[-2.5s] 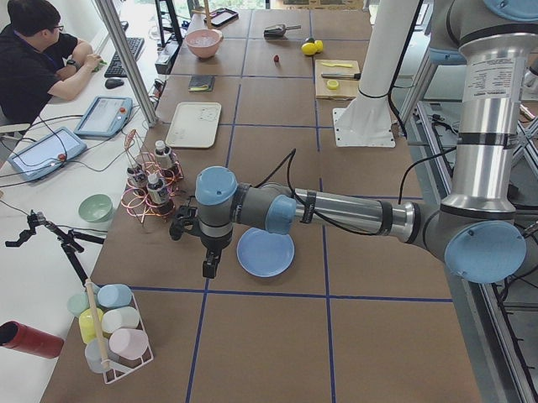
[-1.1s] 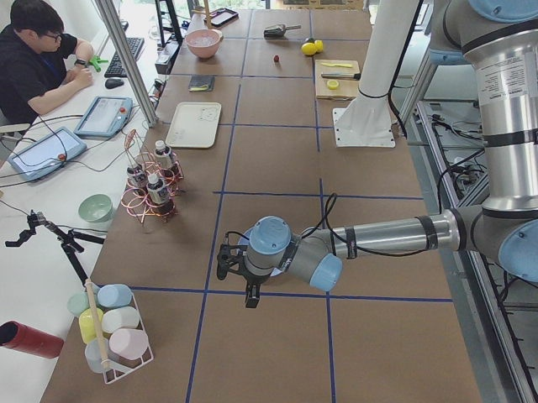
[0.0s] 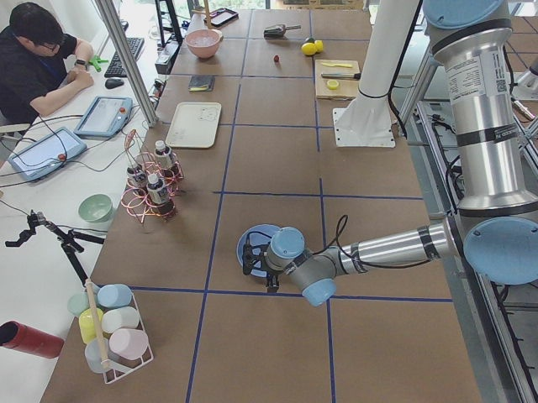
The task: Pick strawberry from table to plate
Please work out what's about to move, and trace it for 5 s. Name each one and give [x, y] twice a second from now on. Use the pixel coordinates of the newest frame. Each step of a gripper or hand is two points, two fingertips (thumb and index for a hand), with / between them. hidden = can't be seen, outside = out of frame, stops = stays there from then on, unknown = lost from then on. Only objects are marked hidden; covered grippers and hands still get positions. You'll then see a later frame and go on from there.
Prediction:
blue plate: [266, 251] [267, 247] [268, 242] [262, 216] [249, 170] [237, 125] [250, 125] [262, 124] [272, 124] stops
robot's left gripper: [269, 284]/[269, 260] [269, 284]/[269, 266] [268, 275]/[268, 272] [263, 243]/[263, 242] [230, 180]/[230, 179] [251, 137]/[250, 136] [269, 134]/[268, 133] [279, 135]/[278, 134] [274, 136]/[269, 124] [258, 138]/[253, 120] [252, 138]/[249, 120]
robot's right gripper: outside outside outside outside outside outside outside outside outside [259, 23]/[260, 17] [263, 46]/[264, 39]

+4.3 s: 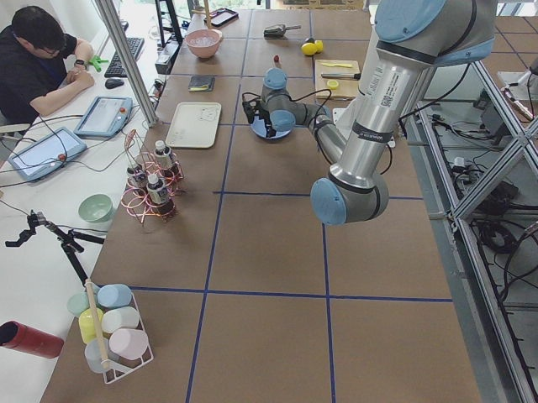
red strawberry: [276, 59] [276, 59] [276, 59] [276, 59] [276, 59] [276, 59] [276, 59] [276, 59] [274, 59] [269, 67] [266, 85]
robot's left gripper: [264, 137]/[258, 120] [254, 137]/[250, 120] [251, 139]/[248, 121] [250, 140]/[248, 122] [250, 140]/[248, 123] [250, 141]/[248, 123] [250, 141]/[248, 124] [250, 143]/[248, 125] [249, 143]/[247, 126] [235, 159]/[238, 142] [220, 183]/[227, 166]
robot's right gripper: [259, 9]/[260, 4] [261, 40]/[262, 33] [266, 51]/[266, 44] [271, 59]/[271, 52] [275, 61]/[274, 53] [276, 60]/[275, 54] [275, 61]/[275, 56] [275, 60]/[274, 57] [272, 55]/[272, 53] [263, 62]/[263, 59] [265, 90]/[265, 87]

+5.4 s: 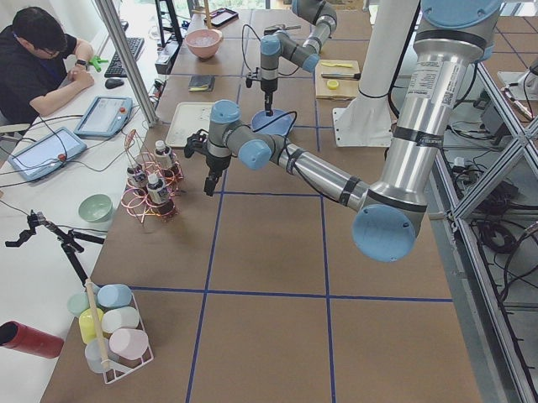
red strawberry: [269, 113] [272, 120] stops
human hand on the left: [87, 73]/[93, 76] [87, 73]/[93, 76] [87, 73]/[93, 76] [87, 73]/[93, 76] [87, 73]/[93, 76] [87, 73]/[93, 76] [87, 73]/[93, 76] [87, 73]/[93, 77] [87, 73]/[92, 78] [34, 66]/[39, 68] outside
human hand, with wristwatch on the right: [69, 77]/[67, 83] [69, 77]/[67, 83] [69, 77]/[67, 83] [69, 77]/[67, 83] [69, 77]/[67, 83] [69, 77]/[67, 83] [66, 77]/[65, 83] [58, 78]/[60, 84] [51, 78]/[55, 84] outside outside
robot's left gripper: [211, 194]/[219, 177] [208, 197]/[217, 179] [208, 198]/[217, 180] [206, 200]/[215, 182] [200, 213]/[211, 193] [196, 242]/[210, 221] [194, 276]/[211, 252] [210, 296]/[225, 268] [218, 305]/[232, 276] stops
robot's right gripper: [267, 113]/[268, 109] [270, 124]/[271, 120] [271, 124]/[272, 119] [265, 116]/[267, 105] [250, 81]/[252, 69] [242, 47]/[241, 37] [253, 19]/[250, 11] [264, 5]/outside stops

